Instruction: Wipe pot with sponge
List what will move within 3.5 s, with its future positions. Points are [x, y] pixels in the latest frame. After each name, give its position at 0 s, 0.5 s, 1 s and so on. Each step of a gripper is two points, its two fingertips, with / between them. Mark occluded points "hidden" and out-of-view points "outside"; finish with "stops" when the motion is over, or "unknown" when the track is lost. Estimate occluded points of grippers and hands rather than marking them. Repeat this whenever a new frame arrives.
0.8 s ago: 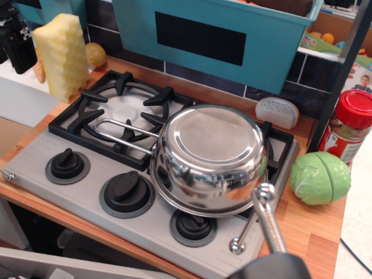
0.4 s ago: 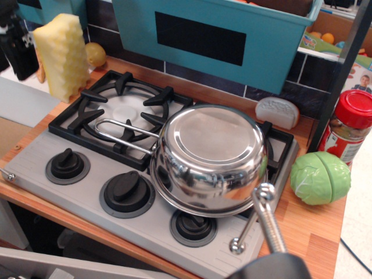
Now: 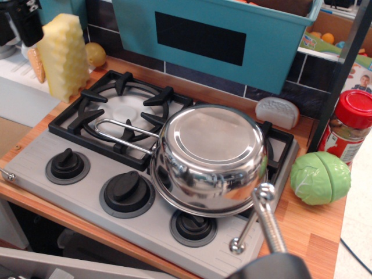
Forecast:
yellow sponge: [63, 57] [65, 58] [66, 59] [67, 57] [73, 42] [102, 26] [139, 47] [176, 67]
black robot gripper: [34, 42]/[6, 42] [57, 42]/[28, 41] [71, 48]/[42, 47] [71, 58]/[46, 54] [70, 42]/[48, 40] [92, 20]/[72, 19] [133, 44]/[114, 41] [174, 67]/[155, 63]

